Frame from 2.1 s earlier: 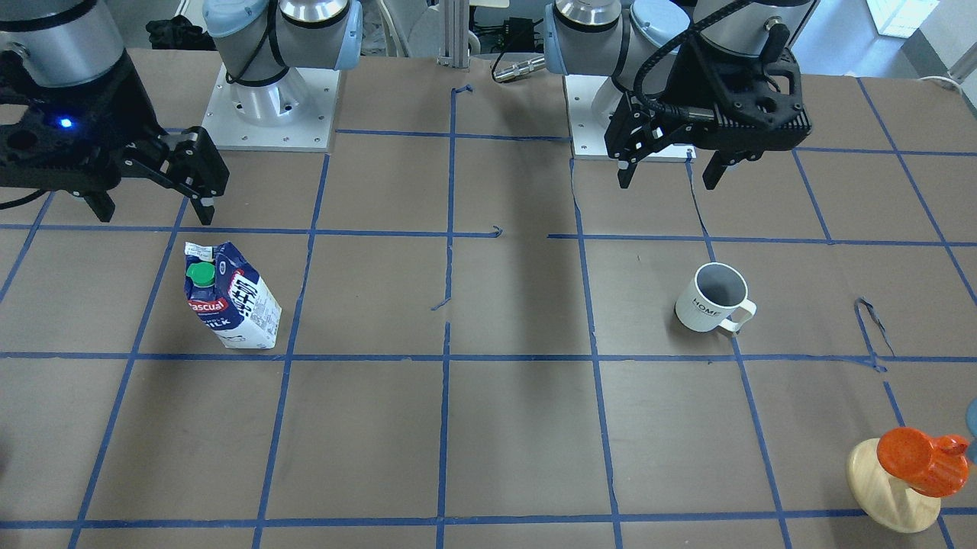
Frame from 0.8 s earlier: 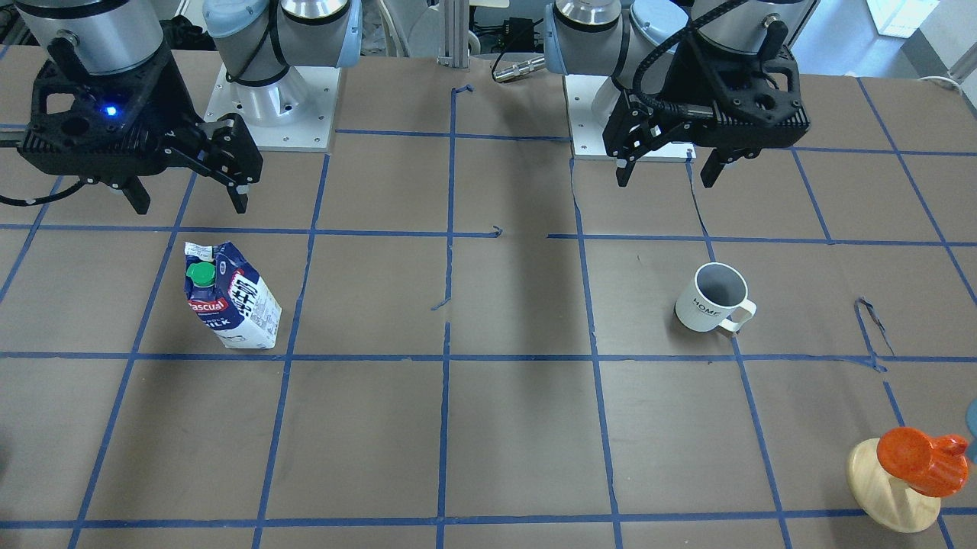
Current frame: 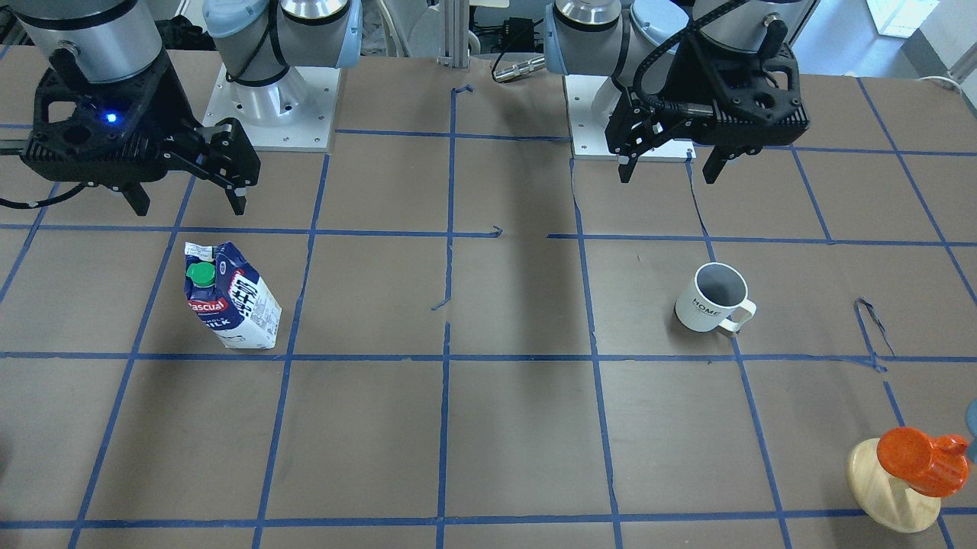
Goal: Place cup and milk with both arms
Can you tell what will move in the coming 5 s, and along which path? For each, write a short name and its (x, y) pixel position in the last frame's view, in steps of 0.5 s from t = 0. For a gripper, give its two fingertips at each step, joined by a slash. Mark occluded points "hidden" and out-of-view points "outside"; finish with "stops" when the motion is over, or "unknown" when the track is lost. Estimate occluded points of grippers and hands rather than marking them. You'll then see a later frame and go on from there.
white mug: (714, 297) (714, 297) (714, 297) (714, 297) (714, 297) (714, 297) (675, 293) (613, 286) (551, 279) (492, 283) (455, 288)
robot's left gripper: (702, 178)/(626, 178) (705, 177)/(628, 177) (720, 193)/(646, 197) (739, 247)/(676, 252) (716, 270)/(665, 273) (706, 279)/(673, 282) (691, 283)/(688, 283) (658, 283)/(656, 283) (543, 265)/(541, 265) (447, 268)/(445, 269) (427, 275)/(424, 277)

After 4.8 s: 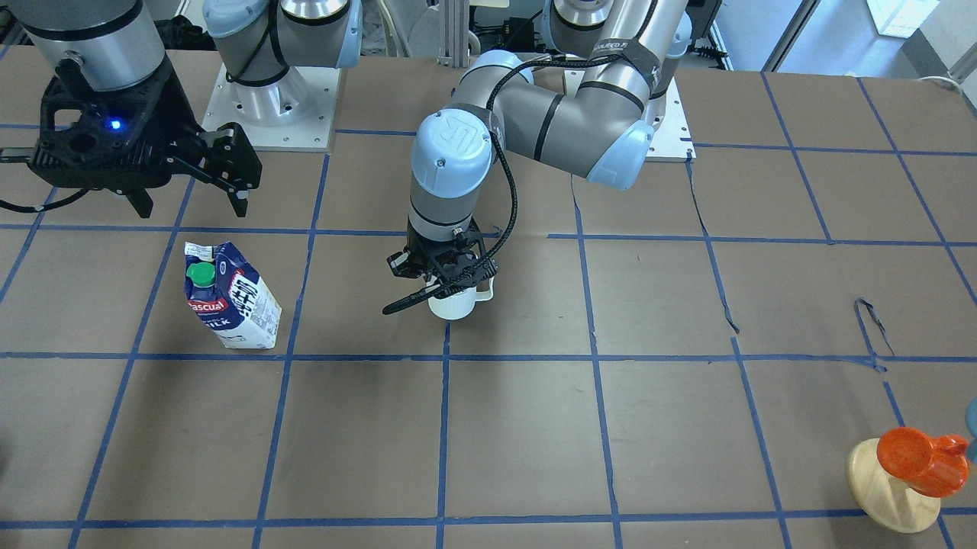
blue and white milk carton: (232, 296) (232, 296) (232, 296) (232, 296) (232, 296) (237, 296) (253, 297) (343, 286) (378, 284) (384, 287) (390, 290)
robot's left gripper: (429, 274)/(427, 275) (443, 274)/(415, 286) (519, 280)/(455, 290) (614, 224)/(540, 219) (638, 206)/(563, 202) (641, 203)/(566, 199) stops
robot's right gripper: (242, 209)/(158, 209) (242, 209)/(157, 210) (225, 251)/(145, 249) (239, 281)/(174, 273) (257, 278)/(199, 270) (238, 285)/(208, 283) (260, 279)/(241, 277) (356, 262)/(338, 262) (397, 269)/(379, 270) stops

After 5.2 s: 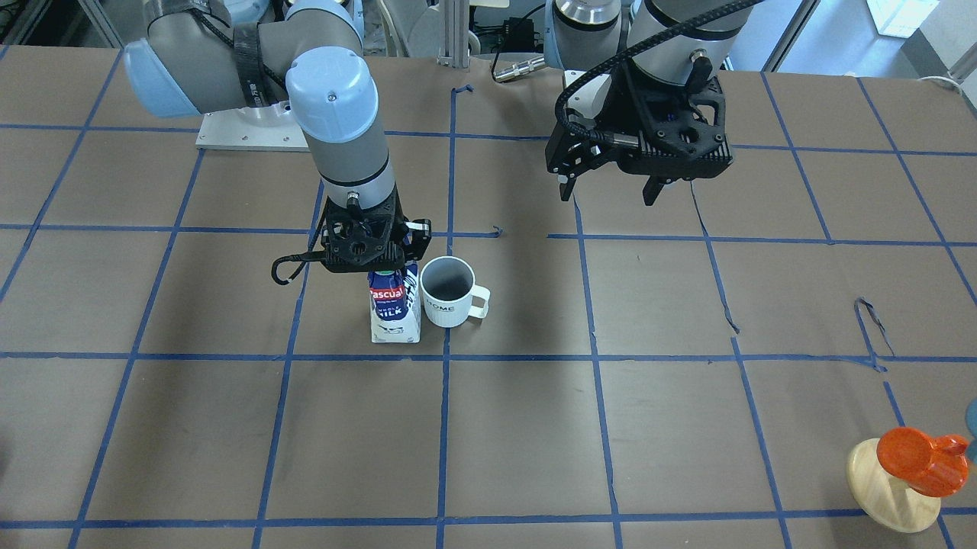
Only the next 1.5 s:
robot's right gripper: (402, 268)/(375, 270) (396, 269)/(330, 270) (264, 258)/(185, 252) (230, 208)/(144, 204)

